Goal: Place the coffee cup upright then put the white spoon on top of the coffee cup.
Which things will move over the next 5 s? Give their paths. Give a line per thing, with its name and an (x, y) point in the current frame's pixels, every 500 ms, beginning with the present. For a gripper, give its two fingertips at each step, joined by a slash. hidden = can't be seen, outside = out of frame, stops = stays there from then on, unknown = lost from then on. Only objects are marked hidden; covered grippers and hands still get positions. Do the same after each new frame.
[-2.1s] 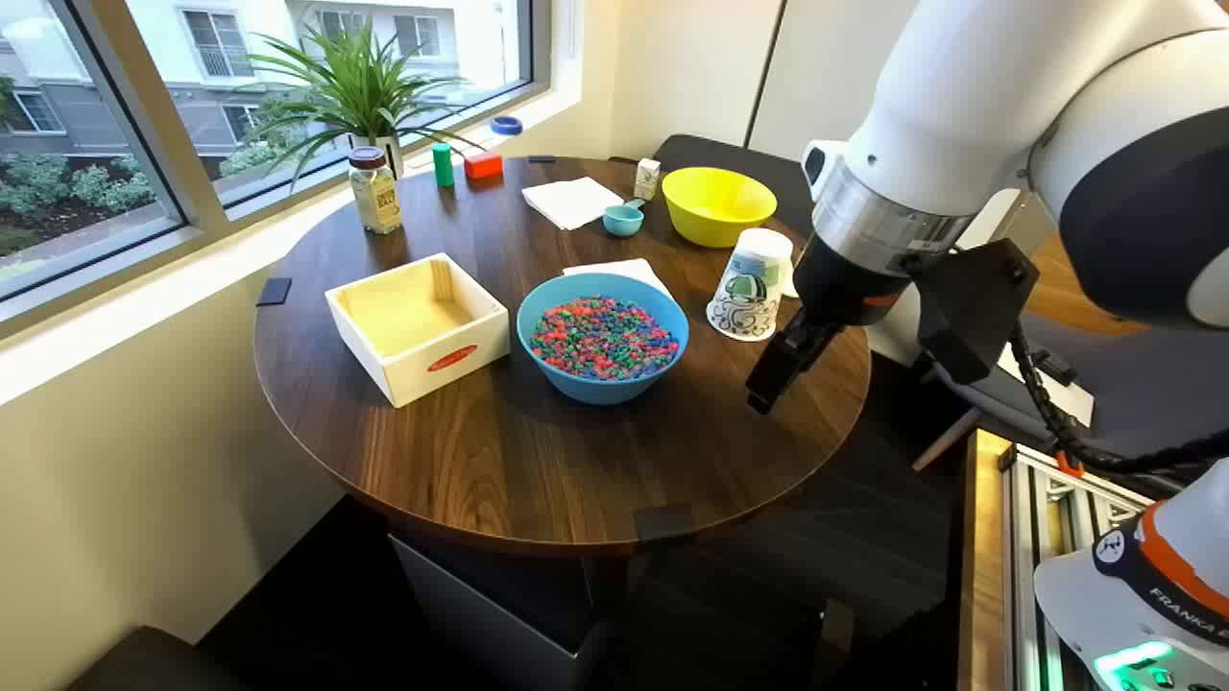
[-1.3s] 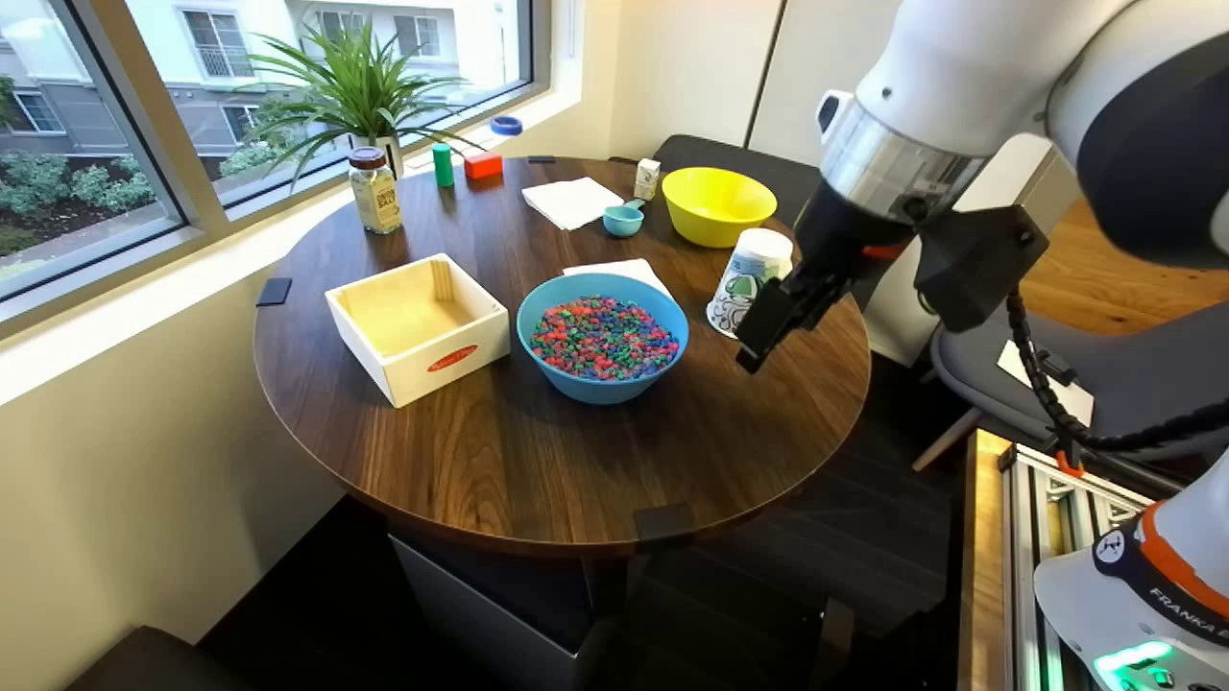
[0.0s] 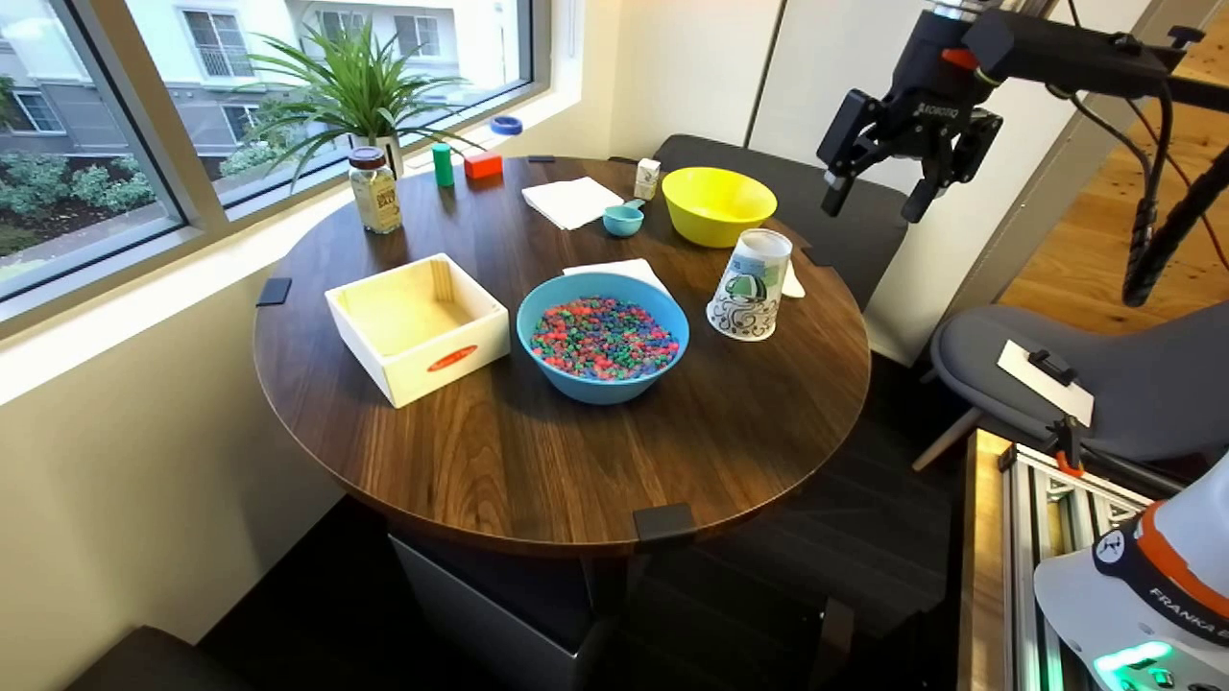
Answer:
gripper: (906, 217)/(832, 213) (891, 212)/(818, 193) (868, 216)/(794, 200) (838, 217)/(766, 204) (808, 227)/(738, 213) (794, 240)/(723, 226) (798, 251)/(726, 240) (793, 256)/(730, 248) (781, 258)/(732, 251) (780, 256)/(732, 249) (790, 244)/(739, 239)

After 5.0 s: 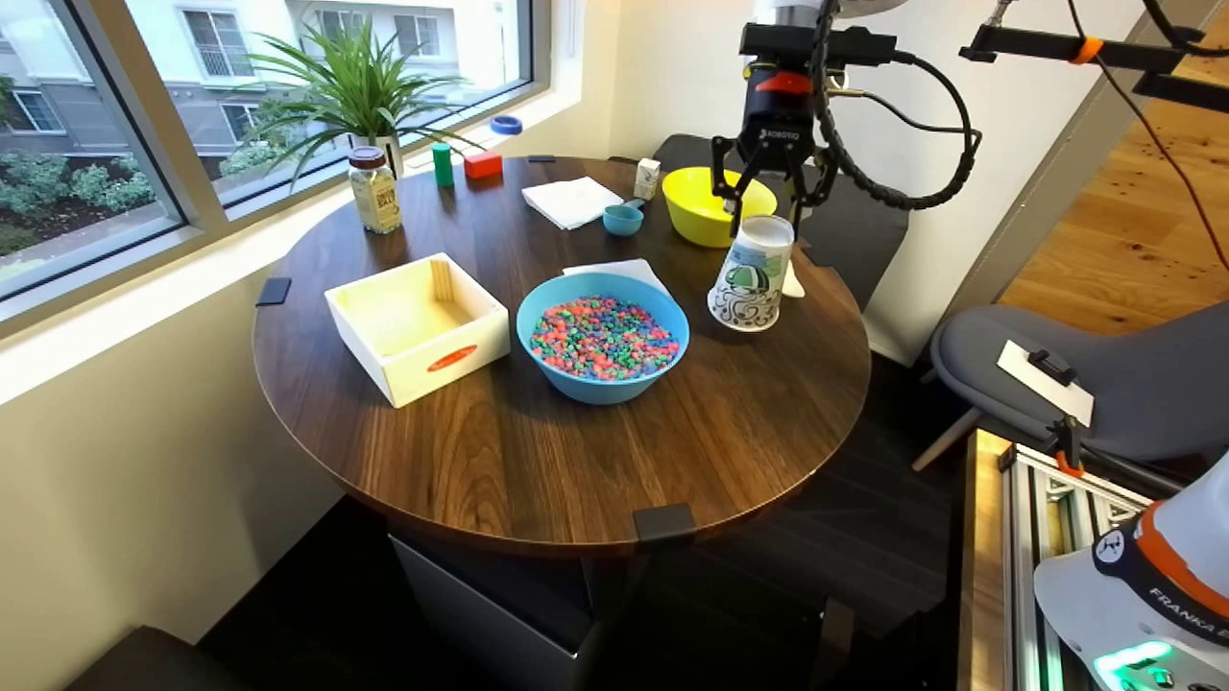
patterned paper coffee cup: (751, 274) (766, 267) (757, 263) (749, 260) (744, 272) (721, 280) (696, 274) (702, 275) (721, 280) stops
gripper: (790, 244)/(739, 239) (803, 236)/(751, 237) (789, 237)/(740, 239) (780, 236)/(731, 240) (794, 236)/(721, 242) (792, 234)/(716, 238) (795, 212)/(721, 216) (813, 197)/(741, 193) (823, 214)/(755, 202) (819, 234)/(753, 219) (816, 248)/(751, 235)

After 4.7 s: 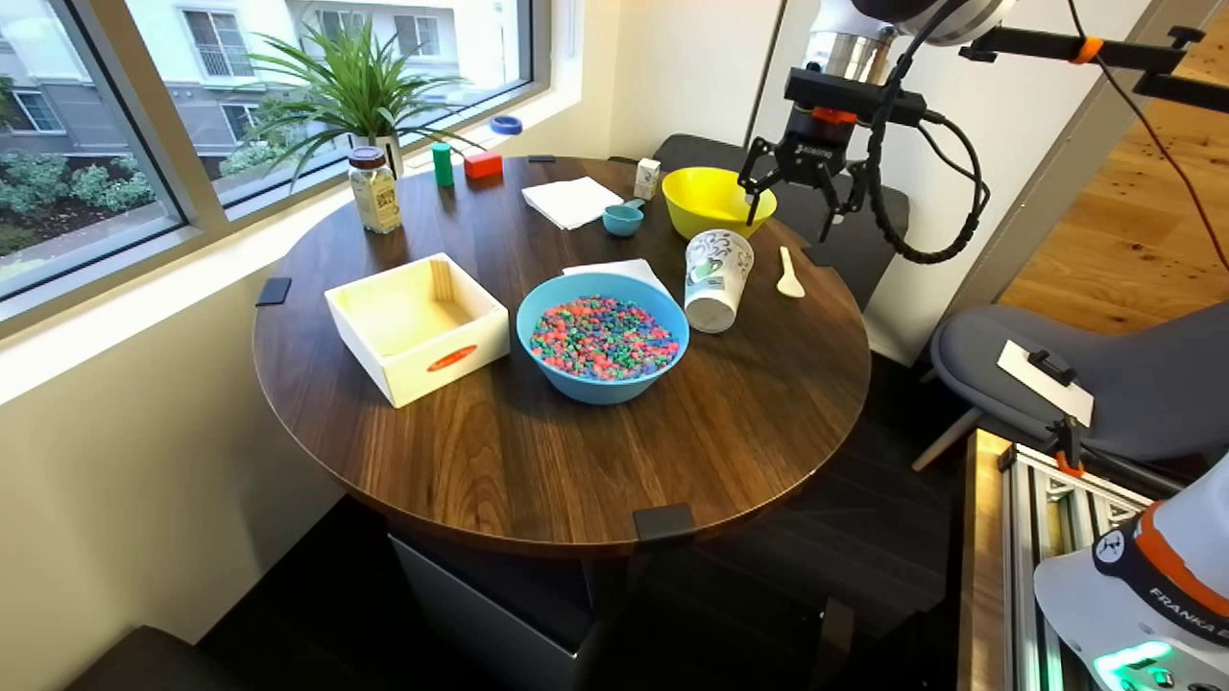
patterned paper coffee cup: (716, 278) (720, 280) (722, 282) (711, 279) (710, 278) (714, 268) (728, 247) (732, 256) (735, 262) stops
gripper: (819, 241)/(753, 227) (811, 250)/(747, 237) (797, 260)/(733, 245) (763, 274)/(724, 263) (739, 272)/(735, 271) (741, 255)/(738, 255) (753, 213)/(750, 213) (757, 213)/(754, 213) (768, 222)/(765, 222) stops

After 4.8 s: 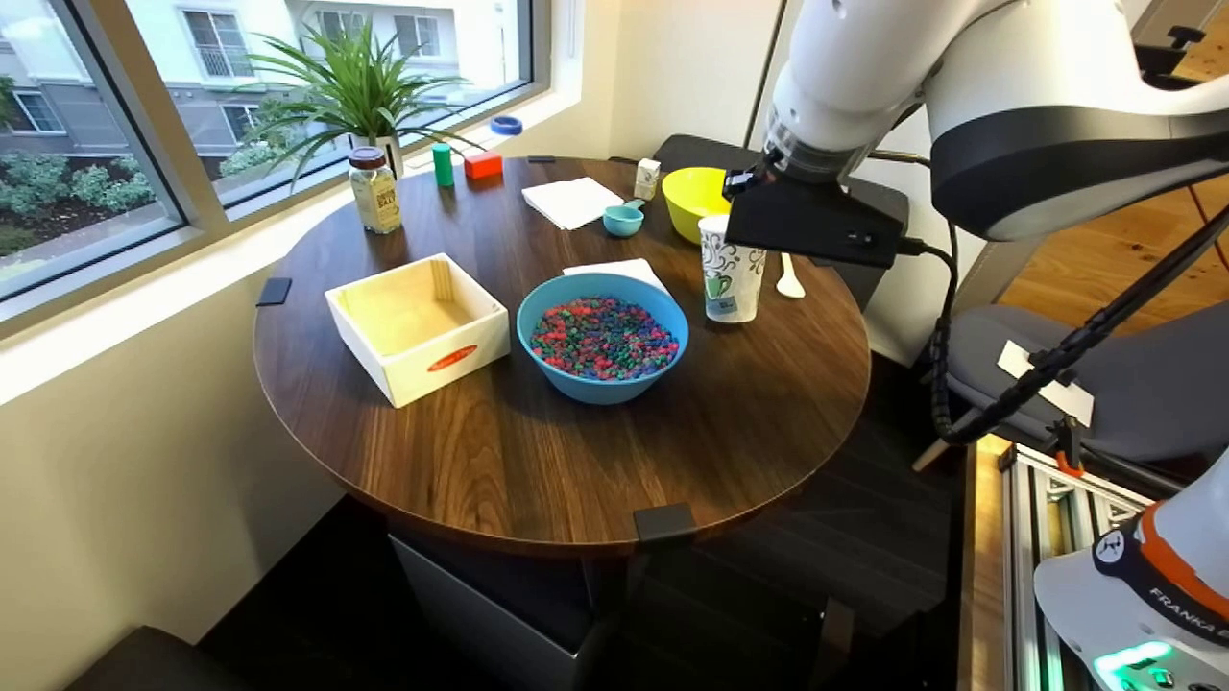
gripper: (768, 226)/(764, 226) (781, 228)/(747, 224) (813, 215)/(738, 207) (838, 205)/(765, 200) (866, 212)/(802, 205) (872, 222)/(812, 216) (874, 230)/(813, 223) (856, 246)/(796, 241) (837, 253)/(777, 251) (827, 262)/(769, 261) (818, 273)/(772, 273)

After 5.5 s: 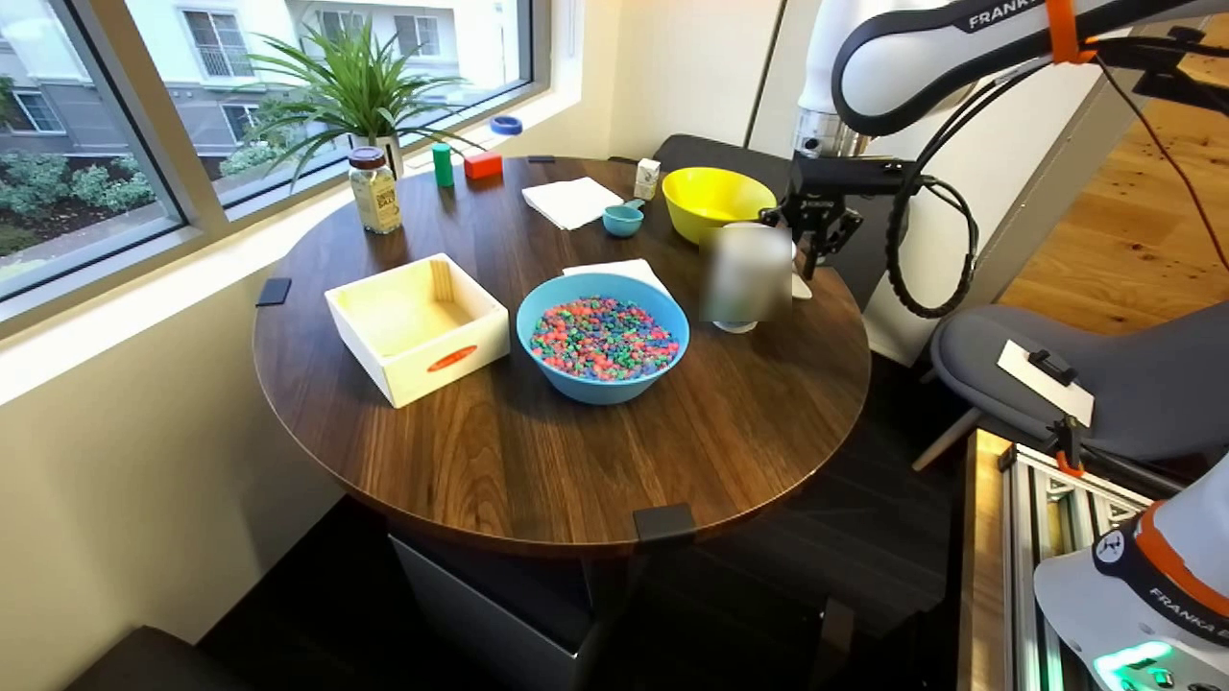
white plastic spoon: (793, 276) (795, 276) (797, 258) (815, 225) (812, 215) (798, 218) (783, 221) (772, 234) (763, 240) stops
gripper: (808, 276)/(785, 277) (803, 276)/(791, 276) (802, 258)/(791, 259) (824, 225)/(811, 226) (830, 188)/(817, 189) (812, 196)/(799, 197) (788, 217)/(775, 219) (773, 230)/(760, 232) (766, 239)/(753, 241) stops

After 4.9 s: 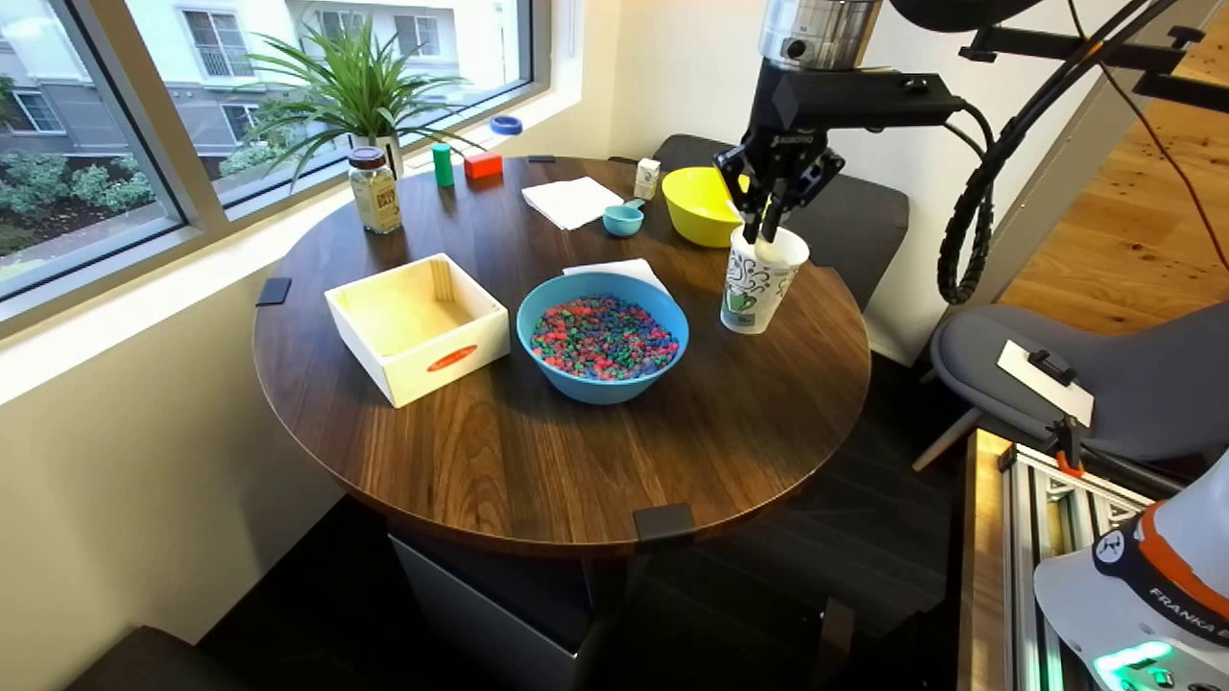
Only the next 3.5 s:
gripper: (764, 237)/(751, 239) (774, 235)/(759, 236) (783, 239)/(769, 239) (787, 243)/(773, 244) (792, 243)/(768, 244) (816, 232)/(749, 235) (845, 177)/(767, 177) (887, 117)/(804, 108)

